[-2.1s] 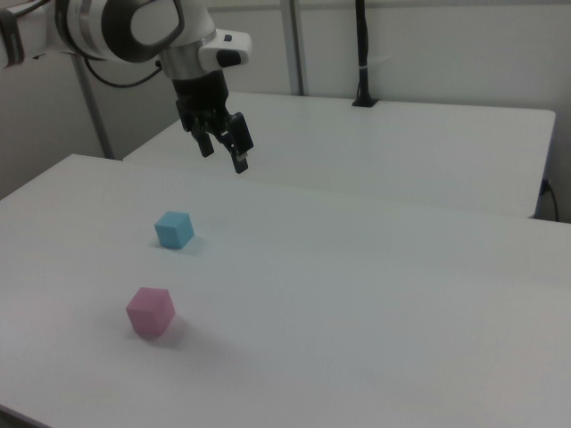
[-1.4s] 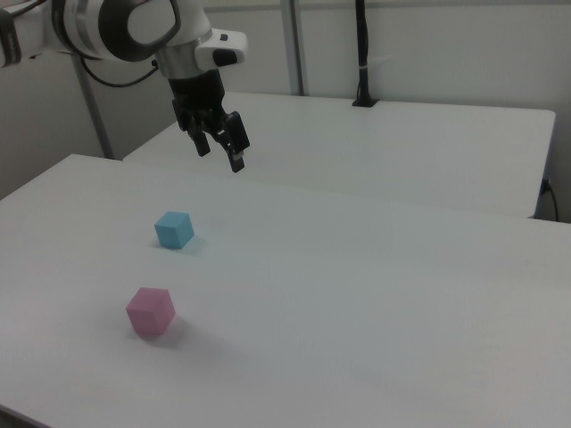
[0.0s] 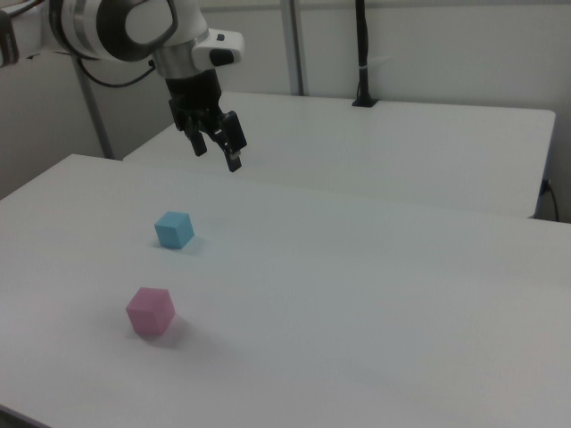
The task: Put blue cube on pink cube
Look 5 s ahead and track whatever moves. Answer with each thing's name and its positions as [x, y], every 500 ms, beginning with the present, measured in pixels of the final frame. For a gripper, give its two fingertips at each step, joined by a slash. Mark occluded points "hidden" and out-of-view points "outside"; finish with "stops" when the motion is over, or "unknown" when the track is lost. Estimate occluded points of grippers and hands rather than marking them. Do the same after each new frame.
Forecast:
blue cube: [174, 230] [174, 230] [174, 230] [174, 230] [174, 230] [174, 230] [174, 230] [174, 230] [174, 230] [175, 227] [177, 214]
gripper: [237, 169]/[205, 155] [234, 170]/[200, 158] [235, 170]/[200, 158] [229, 174]/[194, 163] [219, 186]/[183, 181] [216, 199]/[180, 194] [195, 203]/[163, 192] [195, 217]/[166, 207] [186, 226]/[159, 216] [183, 217]/[156, 209] [187, 225]/[160, 219]

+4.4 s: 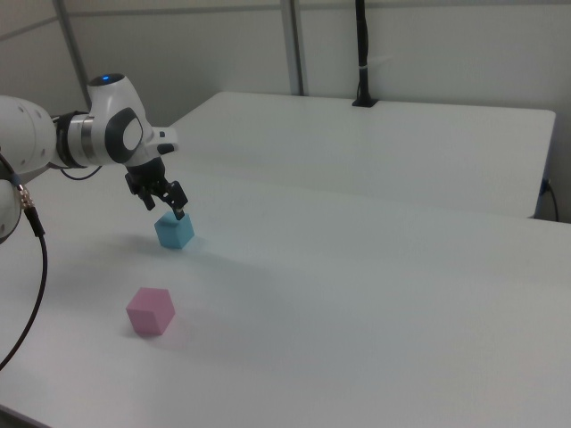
blue cube: [174, 230] [176, 217] [179, 204] [181, 191] [157, 208] [133, 225] [130, 241] [139, 256] [141, 268] [135, 276] [138, 279]
gripper: [181, 219]/[154, 211] [187, 221]/[160, 215] [186, 232]/[166, 229] [191, 195]/[175, 191] [170, 183]/[150, 181] [147, 213]/[123, 212] [150, 242]/[121, 243] [162, 255]/[134, 257] [157, 267]/[131, 265] [149, 277]/[126, 274] [151, 279]/[128, 277]

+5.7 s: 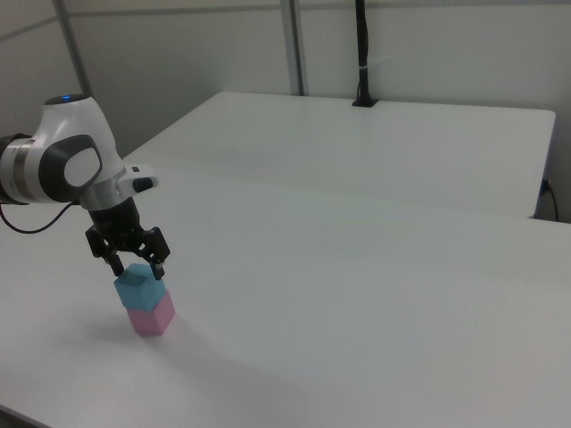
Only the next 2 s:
gripper: [160, 278]/[124, 275] [173, 235]/[135, 228] [201, 161]/[164, 152] [248, 153]/[210, 145] [256, 150]/[217, 141]

